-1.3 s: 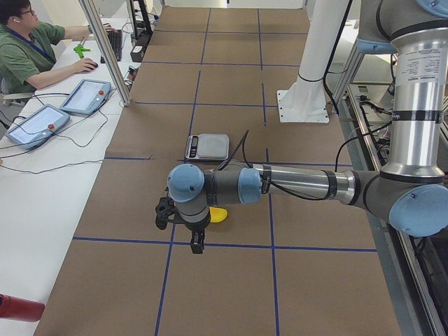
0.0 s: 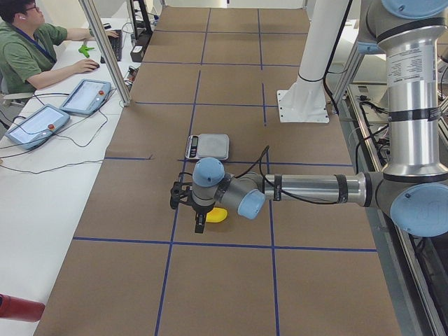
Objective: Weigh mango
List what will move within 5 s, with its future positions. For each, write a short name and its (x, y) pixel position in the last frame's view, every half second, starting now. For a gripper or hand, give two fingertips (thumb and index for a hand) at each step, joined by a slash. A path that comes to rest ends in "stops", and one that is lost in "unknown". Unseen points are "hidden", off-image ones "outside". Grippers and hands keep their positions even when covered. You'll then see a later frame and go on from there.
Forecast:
yellow mango: (212, 215) (212, 215) (213, 212) (214, 208) (214, 196) (210, 169) (206, 142) (208, 138) (208, 140) (208, 141) hidden
black robot gripper: (199, 232)/(201, 222) (206, 228)/(208, 215) (208, 223)/(210, 210) (209, 218)/(211, 206) (208, 204)/(210, 194) (206, 176)/(207, 167) (203, 148)/(204, 140) (206, 145)/(206, 136) (205, 145)/(206, 136) (199, 154)/(200, 146) (183, 187)/(186, 181)
human hand on the left: (92, 62)/(99, 65) (92, 62)/(99, 65) (92, 62)/(99, 65) (92, 62)/(99, 65) (92, 62)/(99, 65) (92, 62)/(99, 65) (92, 62)/(99, 65) (92, 62)/(99, 65) (91, 61)/(99, 65) (92, 59)/(99, 63) (96, 54)/(102, 57)
human hand on the right: (111, 35)/(118, 34) (111, 35)/(118, 34) (111, 35)/(118, 34) (111, 35)/(118, 34) (111, 35)/(118, 34) (111, 35)/(118, 34) (111, 34)/(118, 34) (111, 34)/(118, 34) (109, 38)/(116, 37) (101, 42)/(107, 42) (79, 45)/(85, 46)

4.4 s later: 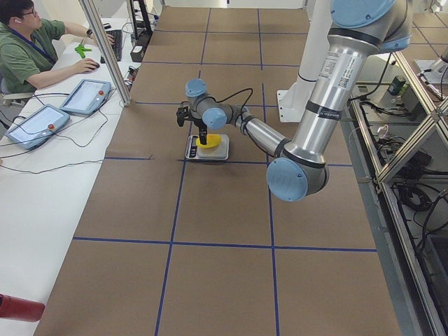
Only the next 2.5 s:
black robot gripper: (204, 144)/(204, 136) (188, 177)/(190, 170) (173, 210)/(176, 205) (180, 235)/(183, 231) (193, 257)/(195, 252) (193, 258)/(195, 253)
human hand on the left: (91, 61)/(99, 64) (95, 55)/(101, 59) (98, 50)/(104, 53) (86, 47)/(91, 51) (68, 47)/(73, 52) (45, 54)/(54, 60)
human hand on the right: (108, 41)/(114, 41) (86, 44)/(92, 45) (64, 48)/(69, 48) (54, 52)/(60, 52) (49, 56)/(54, 57) (35, 53)/(41, 54)

